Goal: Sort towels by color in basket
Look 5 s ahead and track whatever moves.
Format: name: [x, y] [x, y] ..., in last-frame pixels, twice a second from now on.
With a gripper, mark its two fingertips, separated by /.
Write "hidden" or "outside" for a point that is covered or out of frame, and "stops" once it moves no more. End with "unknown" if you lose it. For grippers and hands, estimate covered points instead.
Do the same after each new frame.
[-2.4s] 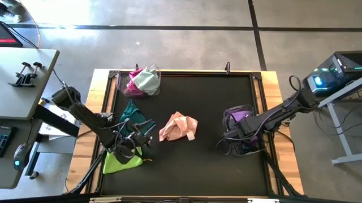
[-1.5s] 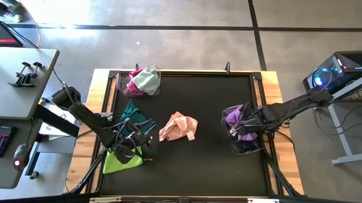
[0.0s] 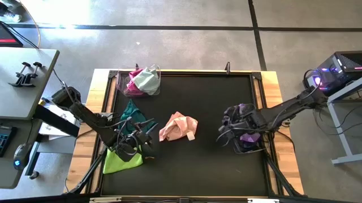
left gripper: [154, 119]/[158, 123] [154, 119]/[158, 123] [154, 119]/[158, 123] [155, 120]/[159, 125] [155, 120]/[159, 125] [150, 118]/[158, 124] [135, 114]/[153, 124] [127, 111]/[144, 122] [127, 109]/[143, 120] [128, 108]/[143, 118] [130, 109]/[142, 117]
right gripper: [232, 116]/[230, 121] [236, 112]/[234, 117] [239, 113]/[237, 118] [241, 117]/[239, 121] [238, 120]/[236, 125] [232, 124]/[230, 129] [223, 127]/[219, 134] [212, 127]/[209, 135] [204, 129]/[201, 138] [197, 132]/[196, 142] [196, 133]/[195, 142]

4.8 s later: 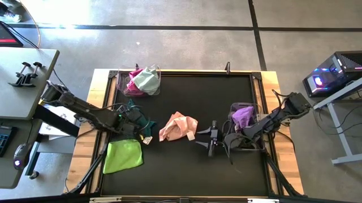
teal towel: [136, 120] [137, 119] [138, 119] [142, 118] [149, 116] [158, 117] [165, 123] [169, 130] [167, 136] [175, 139] [203, 133]
left gripper: [128, 108]/[143, 117] [132, 109]/[142, 115] [136, 110]/[141, 114] [140, 107]/[143, 109] [147, 104]/[150, 106] [157, 109]/[159, 112] [164, 120]/[165, 123] [166, 125]/[166, 131] [164, 121]/[163, 136] [154, 116]/[157, 128] [148, 114]/[154, 122]
right gripper: [196, 133]/[195, 142] [196, 133]/[195, 142] [196, 133]/[195, 142] [196, 133]/[195, 142] [196, 128]/[194, 137] [190, 123]/[188, 134] [178, 120]/[177, 134] [168, 123]/[168, 135] [165, 130]/[165, 136] [173, 134]/[172, 138] [202, 127]/[200, 131]

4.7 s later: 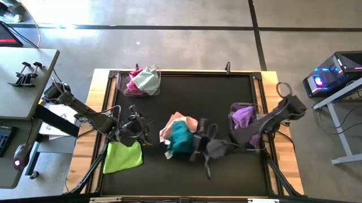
teal towel: [181, 139] [218, 128] [237, 113] [246, 111] [246, 121] [245, 131] [246, 133] stops
right gripper: [179, 135]/[178, 139] [217, 122]/[215, 125] [240, 102]/[238, 105] [245, 100]/[244, 103] [243, 112]/[242, 116] [241, 125]/[241, 129] [242, 125]/[242, 130] [244, 122]/[245, 129] [242, 122]/[242, 128] [239, 122]/[239, 127] [236, 121]/[237, 125]

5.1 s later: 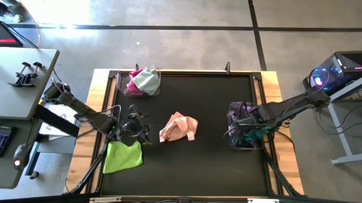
teal towel: [249, 132] [249, 132] [248, 131] [247, 129] [248, 129] [249, 130] [249, 129] [253, 134] [255, 137] stops
left gripper: [148, 114]/[151, 117] [148, 114]/[151, 117] [148, 114]/[151, 117] [148, 114]/[151, 117] [148, 114]/[151, 117] [148, 114]/[151, 117] [148, 114]/[151, 117] [148, 114]/[151, 117] [148, 114]/[151, 117] [156, 116]/[158, 121] [169, 119]/[170, 128]
right gripper: [236, 121]/[236, 125] [234, 123]/[235, 127] [234, 124]/[234, 128] [237, 122]/[237, 126] [239, 118]/[239, 122] [228, 109]/[227, 115] [228, 109]/[227, 115] [231, 115]/[230, 120] [229, 116]/[226, 122] [222, 115]/[219, 123] [215, 118]/[213, 127]

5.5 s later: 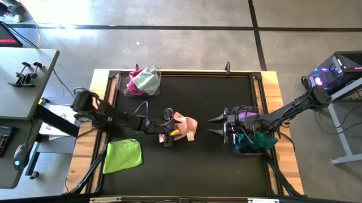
peach towel: [179, 127] [179, 128] [178, 127] [171, 120] [157, 95] [146, 77] [145, 78] [143, 78] stops
left gripper: [182, 122]/[182, 135] [181, 125]/[181, 132] [180, 126]/[180, 129] [172, 118]/[173, 122] [156, 95]/[157, 98] [146, 78]/[147, 80] [145, 80]/[147, 81] [143, 81]/[146, 82] [138, 85]/[144, 83] [138, 89]/[143, 86] [140, 88]/[144, 86]
right gripper: [208, 121]/[206, 130] [206, 122]/[205, 131] [204, 123]/[203, 132] [201, 125]/[201, 134] stops

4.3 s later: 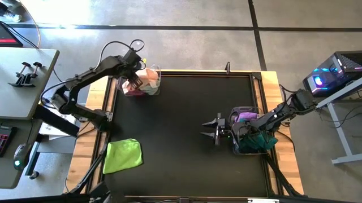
left gripper: [136, 89]/[141, 86] [141, 89]/[145, 86] [140, 87]/[144, 84] [142, 86]/[147, 83] [145, 90]/[150, 87] [142, 88]/[147, 85] [149, 94]/[152, 97] [151, 136]/[148, 146] [137, 159]/[124, 165] [133, 156]/[118, 164] [134, 154]/[120, 161]

